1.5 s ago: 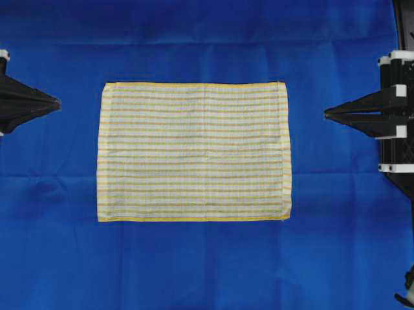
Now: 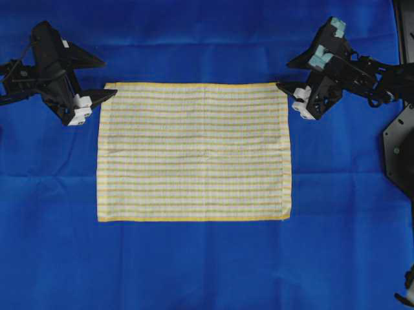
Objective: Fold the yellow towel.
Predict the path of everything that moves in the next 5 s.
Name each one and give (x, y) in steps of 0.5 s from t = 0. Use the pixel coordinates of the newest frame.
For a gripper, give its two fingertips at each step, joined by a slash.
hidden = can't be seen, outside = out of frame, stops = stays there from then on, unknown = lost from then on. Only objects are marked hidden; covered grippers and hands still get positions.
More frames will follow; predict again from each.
yellow checked towel: (194, 152) (195, 147) (195, 143) (195, 139) (195, 148) (195, 157) (195, 163) (195, 167) (194, 172) stops
robot's left gripper: (102, 64)/(115, 94) (109, 80)/(114, 92) (111, 84)/(113, 88) (112, 71)/(114, 75) (110, 73)/(112, 77) (107, 119)/(108, 124) (103, 171)/(103, 175) (104, 189)/(104, 193) (105, 189)/(104, 196) (106, 168)/(103, 198) (104, 123)/(108, 151)
robot's right gripper: (277, 85)/(293, 63) (278, 87)/(288, 74) (280, 83)/(284, 79) (283, 72)/(287, 67) (284, 72)/(288, 68) (286, 117)/(289, 112) (287, 164)/(288, 158) (288, 183)/(289, 177) (288, 192)/(288, 186) (281, 198)/(285, 163) (280, 141)/(293, 111)

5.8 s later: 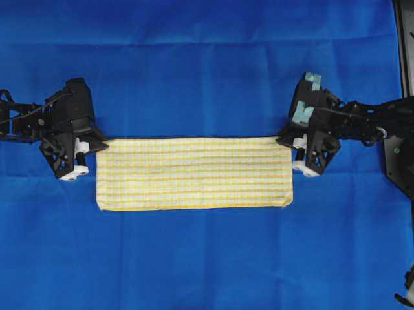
yellow checked towel: (194, 174) (194, 174) (194, 161) (197, 147) (202, 135) (217, 125) (222, 118) (237, 126) (242, 125) (228, 129) (212, 136)
robot's left gripper: (103, 140)/(104, 147) (104, 142)/(105, 146) (103, 135)/(104, 139) (97, 130)/(97, 134) (118, 163)/(118, 167) (164, 209)/(163, 214) (212, 229)/(211, 234) (242, 232)/(241, 237) (256, 229)/(255, 234) (207, 219)/(206, 224) (192, 223)/(190, 228)
robot's right gripper: (281, 144)/(284, 136) (280, 144)/(282, 140) (281, 131)/(283, 126) (284, 127)/(286, 123) (273, 83)/(276, 79) (249, 38)/(252, 35) (230, 25)/(233, 21) (247, 26)/(250, 22) (262, 27)/(265, 24) (214, 28)/(217, 24) (195, 33)/(198, 30)

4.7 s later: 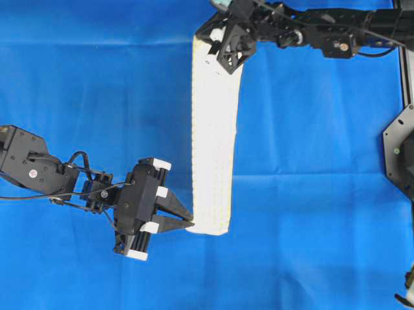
yellow checked towel: (214, 134) (209, 137) (202, 140) (196, 144) (196, 145) (196, 145) (196, 145) (197, 139) (198, 132) (198, 132) (198, 147)
robot's left gripper: (193, 222)/(192, 226) (192, 221)/(189, 232) (188, 196)/(182, 220) (170, 138)/(167, 162) (156, 105)/(157, 129) (167, 40)/(176, 75) (170, 35)/(181, 62) (176, 50)/(178, 54) (173, 44)/(174, 48) (171, 35)/(173, 40) (170, 74)/(171, 79)
robot's right gripper: (197, 31)/(200, 27) (193, 38)/(196, 34) (184, 60)/(199, 35) (222, 63)/(237, 36) (232, 83)/(245, 54) (228, 54)/(247, 28) (219, 62)/(239, 40) (225, 53)/(228, 50) (223, 43)/(227, 39) (223, 38)/(227, 34) (224, 76)/(227, 71)

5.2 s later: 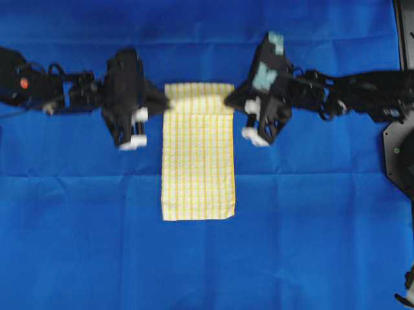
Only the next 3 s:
yellow checked towel: (199, 152) (198, 166) (198, 172) stops
robot's left gripper: (170, 104)/(170, 109) (169, 174)/(168, 180) (169, 200)/(168, 205) (168, 201)/(167, 206) (160, 190)/(153, 218) (117, 169)/(109, 200) (76, 152)/(66, 183)
robot's right gripper: (226, 102)/(229, 97) (229, 162)/(231, 156) (229, 185)/(230, 179) (226, 189)/(227, 183) (229, 204)/(231, 170) (279, 178)/(278, 142) (324, 166)/(320, 129)

